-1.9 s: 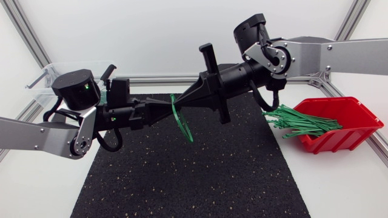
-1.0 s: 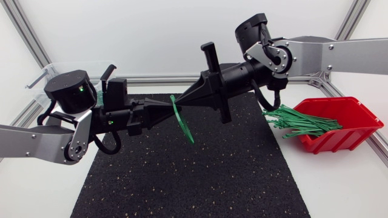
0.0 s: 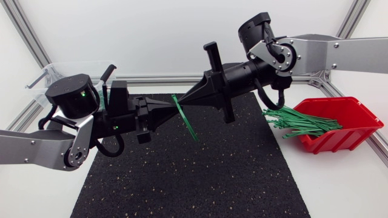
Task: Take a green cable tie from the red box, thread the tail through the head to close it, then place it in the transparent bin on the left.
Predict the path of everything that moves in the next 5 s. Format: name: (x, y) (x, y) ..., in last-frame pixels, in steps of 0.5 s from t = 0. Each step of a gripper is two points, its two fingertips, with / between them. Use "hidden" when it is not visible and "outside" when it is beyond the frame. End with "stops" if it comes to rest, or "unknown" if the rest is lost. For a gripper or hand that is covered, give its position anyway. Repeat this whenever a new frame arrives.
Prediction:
green cable tie: (185, 118) (186, 121) (186, 123) (188, 123) (187, 125) (185, 127) (185, 129) (184, 129) (184, 130) (184, 131) (181, 131)
robot's left gripper: (183, 109)/(183, 109) (188, 113)/(188, 113) (186, 114)/(186, 114) (187, 113)/(187, 113) (187, 114)/(187, 114) (184, 118)/(184, 118) (185, 119)/(185, 119) (183, 118)/(183, 118) stops
robot's right gripper: (176, 102)/(176, 102) (175, 104)/(175, 104) (175, 104)/(175, 104) (177, 100)/(179, 105) (179, 93)/(183, 102) (172, 96)/(176, 106) (169, 100)/(172, 107) (170, 103)/(171, 106) (168, 103)/(171, 108) (169, 104)/(170, 107) (171, 106)/(171, 106)

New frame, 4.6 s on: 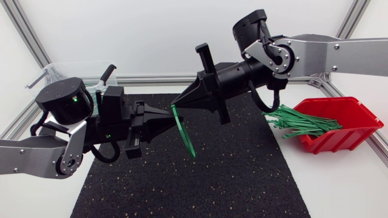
green cable tie: (184, 131) (180, 131) (176, 132) (178, 134) (180, 134) (166, 119) (115, 68) (79, 48) (94, 79) (92, 99) (92, 100)
robot's left gripper: (184, 119)/(184, 119) (181, 122)/(181, 122) (180, 122)/(180, 122) (184, 127)/(184, 127) (183, 127)/(183, 127) (166, 113)/(166, 113) (112, 63)/(112, 63) (73, 41)/(73, 41) (59, 45)/(80, 55) (40, 33)/(72, 48) (13, 24)/(55, 38)
robot's right gripper: (169, 105)/(170, 106) (172, 107)/(172, 107) (174, 105)/(174, 105) (176, 106)/(176, 106) (176, 103)/(178, 107) (181, 93)/(198, 113) (195, 99)/(220, 111) (222, 86)/(249, 92) (273, 65)/(305, 68) (322, 50)/(364, 54) (349, 63)/outside

